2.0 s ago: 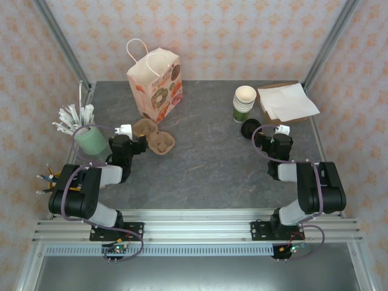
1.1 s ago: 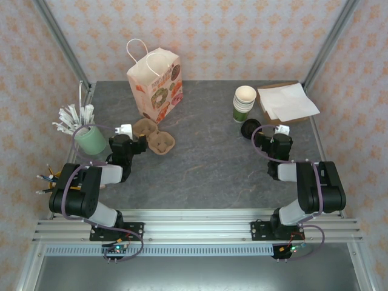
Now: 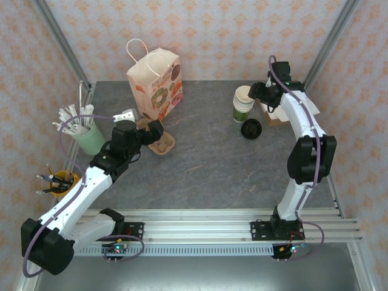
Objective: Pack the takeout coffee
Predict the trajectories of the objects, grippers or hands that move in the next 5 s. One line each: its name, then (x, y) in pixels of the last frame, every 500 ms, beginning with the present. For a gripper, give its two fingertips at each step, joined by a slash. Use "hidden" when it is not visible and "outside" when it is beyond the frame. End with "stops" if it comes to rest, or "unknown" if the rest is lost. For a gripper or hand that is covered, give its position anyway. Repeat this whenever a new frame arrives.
green paper cup: (245, 99) (245, 99) (245, 99) (246, 94) (230, 109) (210, 129) (198, 140) stops
robot's left gripper: (137, 129)/(157, 123) (146, 130)/(166, 124) (148, 133)/(169, 128) (148, 132)/(169, 127) (145, 131)/(167, 126) (150, 130)/(171, 125) (154, 139)/(174, 133) (155, 140)/(175, 134) (156, 141)/(176, 135) stops
robot's right gripper: (253, 94)/(266, 100) (252, 93)/(258, 96) (255, 96)/(255, 96) (256, 92)/(256, 92) (263, 74)/(264, 74) (221, 132)/(222, 132) (209, 137)/(209, 137) (206, 128)/(220, 132) (240, 126)/(251, 129) (239, 128)/(248, 129) (241, 127)/(246, 127)

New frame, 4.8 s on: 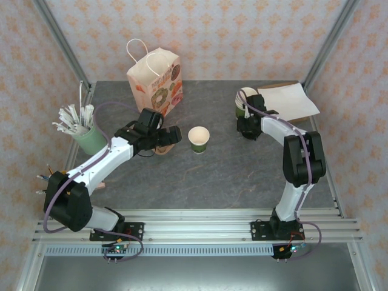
black plastic lid: (251, 129) (251, 128) (250, 126) (214, 128) (201, 133) (199, 129) (196, 125) (194, 117) (192, 110) (193, 110) (192, 102)
robot's left gripper: (157, 141)/(178, 136) (157, 142)/(177, 137) (158, 140)/(178, 136) (171, 128)/(189, 128) (180, 126)/(195, 132) (185, 130)/(194, 136) (187, 129)/(187, 129) (187, 118)/(187, 118) (185, 116)/(186, 116) (186, 113)/(187, 113) (158, 115)/(172, 111)
robot's right gripper: (240, 127)/(247, 127) (243, 127)/(244, 127) (244, 121)/(245, 121) (211, 136)/(211, 136) (199, 147)/(199, 147) (197, 147)/(197, 147) (198, 139)/(207, 124) (209, 111)/(221, 119) (198, 112)/(204, 116) (198, 114)/(199, 115) (211, 102)/(212, 102)

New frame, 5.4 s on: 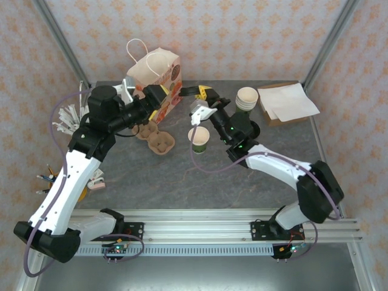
black plastic lid: (191, 92) (183, 93) (179, 97) (177, 99) (176, 101) (175, 101) (169, 103) (171, 111) (187, 127) (197, 134) (198, 133)
robot's left gripper: (159, 106)/(167, 92) (165, 103)/(169, 90) (169, 108)/(173, 101) (163, 110)/(168, 102) (165, 110)/(168, 103) (167, 108)/(168, 106) (164, 108)/(164, 108) (150, 110)/(151, 110) (184, 124)/(184, 124) (190, 130)/(191, 130) (191, 129)/(191, 129)
robot's right gripper: (199, 88)/(200, 87) (187, 91)/(187, 90) (181, 97)/(181, 97) (180, 99)/(180, 99) (179, 101)/(179, 101) (175, 101)/(176, 101) (173, 109)/(173, 107) (184, 129)/(193, 107) (218, 115)/(238, 116) (218, 135)/(227, 143) (211, 133)/(217, 139)

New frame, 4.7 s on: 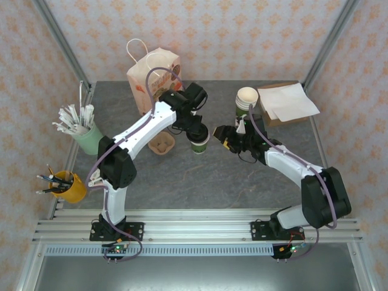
robot's right gripper: (214, 134)/(221, 141) (210, 134)/(215, 140) (209, 136)/(213, 141) (209, 137)/(212, 140) (210, 140)/(212, 142) (210, 138)/(215, 142) (203, 145)/(208, 150) (200, 144)/(204, 150) (202, 145)/(205, 149) (203, 149)/(207, 153) (216, 127)/(222, 132)

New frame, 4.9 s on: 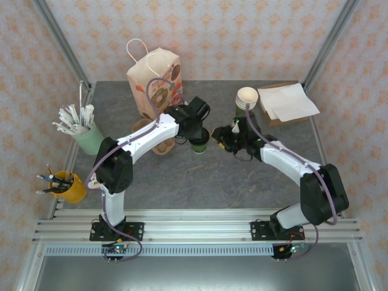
green paper cup: (199, 140) (198, 142) (198, 142) (197, 142) (198, 144) (199, 146) stops
black plastic lid: (199, 136) (198, 138) (198, 138) (197, 138) (198, 140) (199, 142) stops
robot's right gripper: (212, 136)/(217, 142) (212, 136)/(216, 141) (209, 139)/(212, 143) (207, 144)/(209, 145) (207, 135)/(211, 139) (208, 129)/(212, 133) (207, 136)/(210, 139) (207, 135)/(211, 139) (205, 134)/(208, 138) (206, 137)/(210, 140) (207, 139)/(209, 141)

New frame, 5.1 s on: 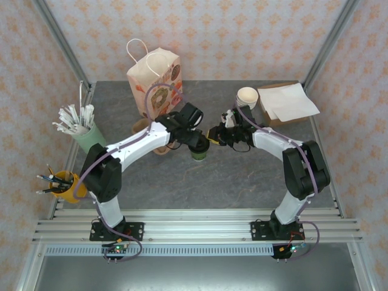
green paper cup: (199, 148) (199, 148) (199, 146) (204, 136) (210, 127) (213, 121) (213, 121) (213, 121) (215, 119) (217, 101) (219, 98)
black plastic lid: (199, 144) (199, 144) (199, 142) (204, 132) (210, 121) (213, 115) (213, 115) (213, 115) (215, 113) (218, 96) (219, 93)
robot's left gripper: (193, 139)/(193, 139) (192, 138)/(192, 138) (191, 137)/(191, 137) (203, 118)/(203, 118) (203, 113)/(206, 113) (199, 110)/(210, 109) (145, 111)/(168, 104) (124, 129)/(147, 121) (124, 129)/(146, 121) (114, 129)/(137, 120) (108, 134)/(130, 123)
robot's right gripper: (207, 141)/(209, 142) (207, 136)/(213, 140) (210, 134)/(226, 145) (221, 127)/(236, 139) (222, 121)/(237, 131) (218, 117)/(235, 123) (207, 113)/(226, 113) (206, 116)/(225, 115) (209, 113)/(223, 113) (211, 93)/(225, 96) (213, 91)/(228, 95)

